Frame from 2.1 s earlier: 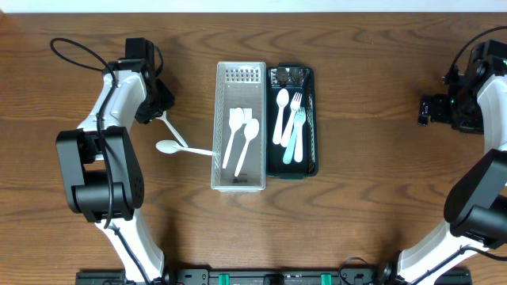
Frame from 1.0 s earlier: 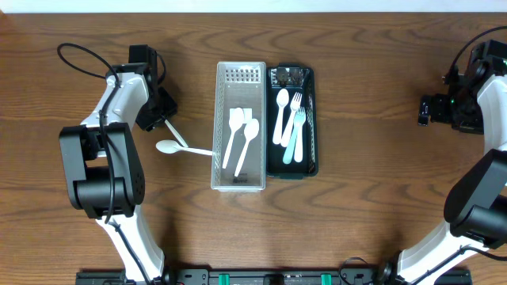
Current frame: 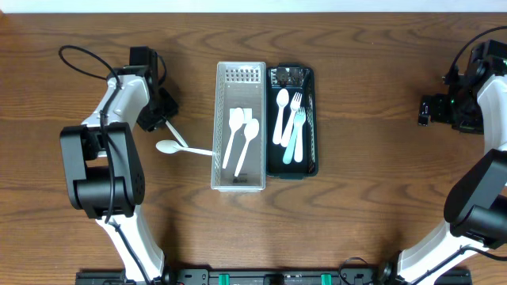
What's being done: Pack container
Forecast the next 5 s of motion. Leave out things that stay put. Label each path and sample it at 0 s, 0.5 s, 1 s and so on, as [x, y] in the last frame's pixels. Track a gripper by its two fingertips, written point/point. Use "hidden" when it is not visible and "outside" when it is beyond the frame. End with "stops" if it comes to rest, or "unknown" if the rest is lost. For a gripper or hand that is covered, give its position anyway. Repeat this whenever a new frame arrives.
white plastic spoon: [169, 124] [169, 124] [169, 124] [168, 125] [166, 127] [169, 107] [219, 87] [228, 124] [232, 139] stops
robot's left gripper: [156, 125]/[168, 117] [157, 126]/[168, 118] [157, 130]/[169, 121] [159, 129]/[168, 123] [163, 125]/[164, 125] [158, 98]/[159, 97] [226, 85]/[226, 85] [227, 115]/[229, 115] [213, 107]/[250, 108] [123, 126]/[142, 88] [161, 148]/[166, 110]

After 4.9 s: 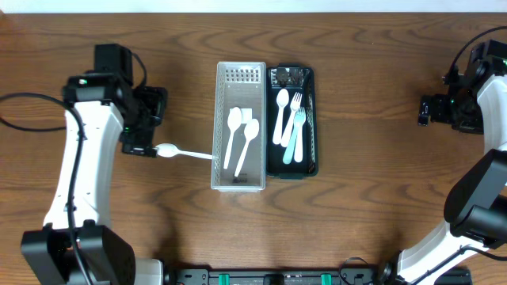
white plastic spoon: [183, 152] [183, 152] [183, 152] [183, 152] [183, 152] [183, 152] [183, 151] [180, 148] [149, 105] [227, 104] [237, 126]
robot's left gripper: [157, 148]/[164, 109] [169, 162]/[174, 127] [173, 165]/[182, 132] [178, 165]/[188, 133] [178, 168]/[189, 136] [179, 164]/[187, 140] [182, 152]/[183, 151] [174, 146]/[174, 146] [146, 99]/[146, 98] [226, 96]/[227, 96] [221, 106]/[241, 109]

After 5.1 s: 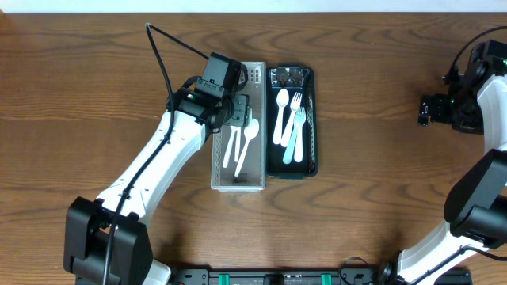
robot's left gripper: [216, 103]/[246, 108] [183, 65]/[229, 68] [133, 124]/[184, 127] [105, 206]/[157, 203] [96, 249]/[143, 244] [101, 236]/[151, 235] [123, 184]/[173, 187] [129, 164]/[175, 165] [137, 162]/[180, 165] stops

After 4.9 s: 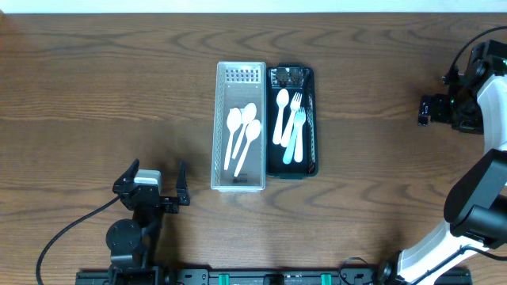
robot's right gripper: [421, 122]/[462, 129] [421, 122]/[462, 129] [423, 122]/[464, 128] [437, 92]/[481, 99] [415, 94]/[472, 94] [399, 142]/[455, 140] [374, 152]/[424, 146] [355, 163]/[398, 154] stops

